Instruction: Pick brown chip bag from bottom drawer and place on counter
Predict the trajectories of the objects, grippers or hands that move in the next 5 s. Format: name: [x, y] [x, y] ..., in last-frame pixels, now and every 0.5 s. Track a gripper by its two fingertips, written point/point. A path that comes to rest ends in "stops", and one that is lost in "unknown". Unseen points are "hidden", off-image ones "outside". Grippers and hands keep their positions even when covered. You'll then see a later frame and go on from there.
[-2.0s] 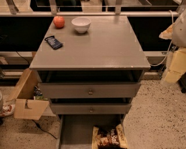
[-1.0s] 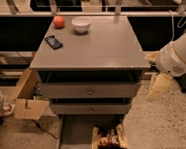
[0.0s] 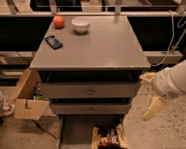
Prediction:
white gripper with yellow fingers: [140, 77]/[142, 119] [133, 98]/[133, 140] [130, 103]/[129, 143] [130, 105]/[129, 143] [131, 110]/[129, 144] [132, 114]/[129, 145] [129, 117]/[127, 146] [127, 117]/[125, 147] [121, 120]/[122, 147] [117, 123]/[119, 148] [114, 125]/[116, 148]

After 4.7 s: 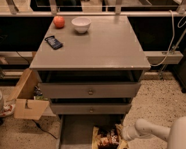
brown chip bag: [110, 138] [110, 138] [110, 138] [110, 137] [111, 135] [113, 134] [115, 135] [116, 136] [119, 138] [129, 131] [139, 124]
white gripper with yellow fingers: [116, 125]/[117, 148] [113, 125]/[115, 148] [111, 126]/[113, 148] [113, 127]/[115, 145] [115, 128]/[116, 141] [118, 129]/[118, 139] [121, 129]/[121, 140] [122, 130]/[123, 141] [126, 132]/[126, 144] [137, 126]/[136, 138] [148, 121]/[146, 133]

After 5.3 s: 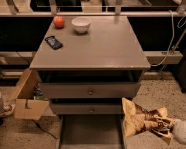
brown chip bag: [145, 120] [149, 107] [155, 83] [155, 61] [154, 52] [149, 43] [139, 31] [129, 28] [120, 27] [113, 28] [109, 35]
white gripper with yellow fingers: [155, 117]/[152, 129] [159, 104]/[156, 117] [168, 79]/[163, 93] [169, 57]/[161, 71] [169, 48]/[161, 62] [163, 39]/[155, 54] [154, 28]/[145, 41] [141, 24]/[133, 36] [131, 23]/[124, 34] [122, 20]/[116, 32] [117, 17]/[112, 32]

